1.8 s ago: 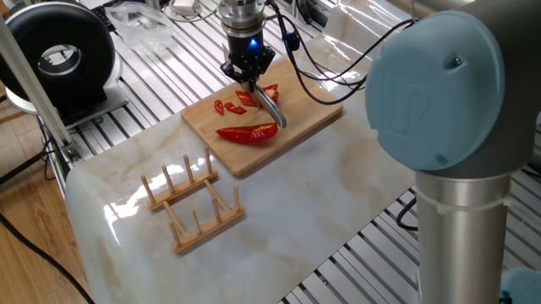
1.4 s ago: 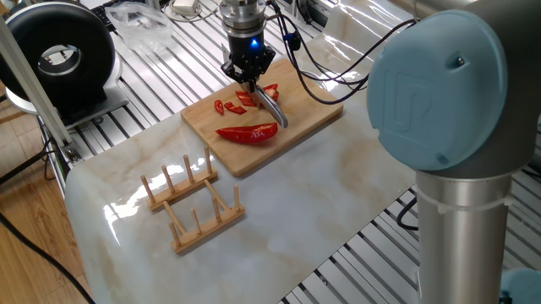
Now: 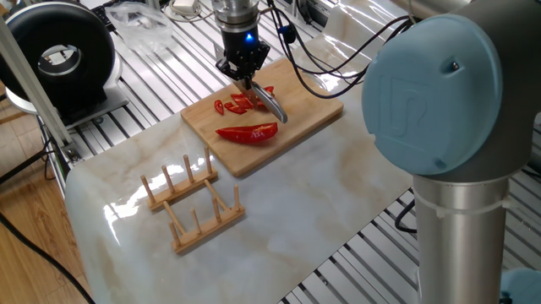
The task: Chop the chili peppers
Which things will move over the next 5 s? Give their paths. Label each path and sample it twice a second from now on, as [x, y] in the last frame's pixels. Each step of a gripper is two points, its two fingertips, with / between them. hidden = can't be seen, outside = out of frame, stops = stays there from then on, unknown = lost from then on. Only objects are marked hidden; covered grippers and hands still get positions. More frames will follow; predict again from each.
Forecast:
steel cleaver: [247, 87] [245, 87] [244, 88] [244, 87] [244, 87] [244, 87] [243, 87] [244, 87] [245, 88] [242, 88] [236, 90]
red chili slice: [242, 101] [241, 101] [240, 101] [240, 100] [239, 99] [240, 100] [241, 101] [241, 101] [240, 101] [237, 103] [232, 106]

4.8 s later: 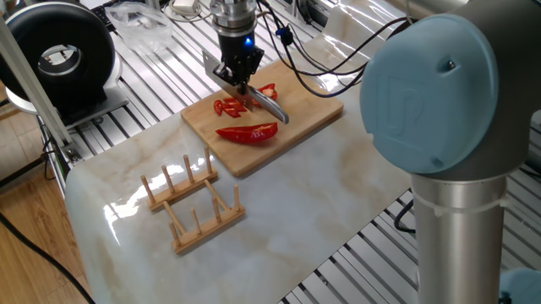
steel cleaver: [239, 89] [232, 90] [226, 91] [233, 84] [242, 76] [252, 75] [264, 79] [264, 80] [263, 82] stops
red chili slice: [234, 104] [228, 108] [222, 111] stops
small red chili slice: [232, 111] [224, 115] [219, 118] stops
red chili tip: [218, 107] [211, 110] [205, 113] stops
gripper: [242, 93]/[242, 93] [235, 95]/[236, 95] [229, 97]/[229, 96] [235, 88]/[236, 88] [245, 81]/[245, 81] [257, 80]/[258, 79] [266, 83]/[267, 83] [264, 85]/[265, 85] [263, 86]/[263, 86] stops

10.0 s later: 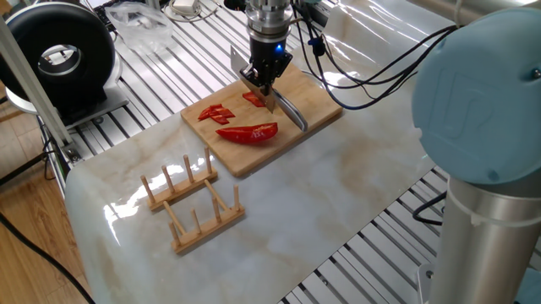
steel cleaver: [264, 89] [265, 89] [265, 89] [264, 91] [265, 93] [267, 94] stops
red chili stem end: [267, 94] [268, 94] [268, 94] [268, 95] [269, 97] [270, 99] stops
thick red chili slice: [254, 99] [254, 99] [254, 99] [255, 100] [256, 103] [257, 105] stops
gripper: [265, 94]/[266, 94] [266, 94]/[266, 93] [266, 96]/[266, 96] [266, 97]/[267, 97] [267, 98]/[267, 97] [270, 99]/[270, 99] [275, 102]/[275, 101] [277, 104]/[278, 104] [278, 104]/[278, 103] [273, 103]/[273, 102] [270, 102]/[270, 102]

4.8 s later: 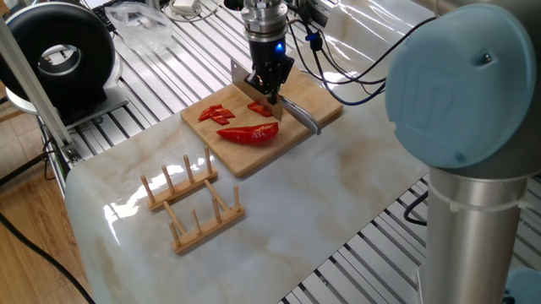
gripper: [270, 102]/[270, 102] [270, 101]/[270, 101] [272, 101]/[272, 101] [273, 102]/[274, 102] [275, 102]/[276, 102] [277, 105]/[277, 105] [279, 106]/[279, 106] [280, 108]/[280, 108] [277, 107]/[277, 106] [271, 104]/[272, 104] [267, 103]/[267, 103]

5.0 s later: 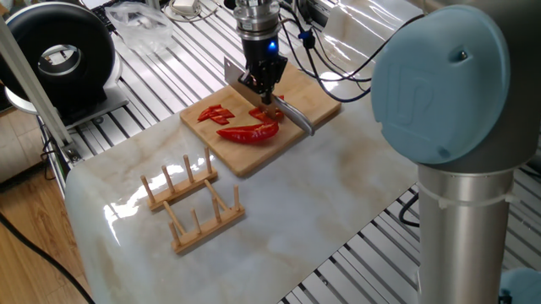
steel cleaver: [262, 97] [255, 96] [242, 97] [227, 98] [232, 90] [241, 80] [238, 77] [240, 76] [249, 79] [262, 84] [267, 87]
thick red chili slice: [260, 116] [254, 117] [239, 120] [222, 123] stops
gripper: [267, 103]/[267, 103] [259, 103]/[259, 102] [246, 102]/[247, 102] [231, 102]/[232, 102] [232, 96]/[232, 96] [244, 85]/[244, 85] [245, 83]/[245, 83] [248, 82]/[248, 82] [256, 83]/[256, 82] [269, 89]/[269, 89] [282, 91]/[282, 91]

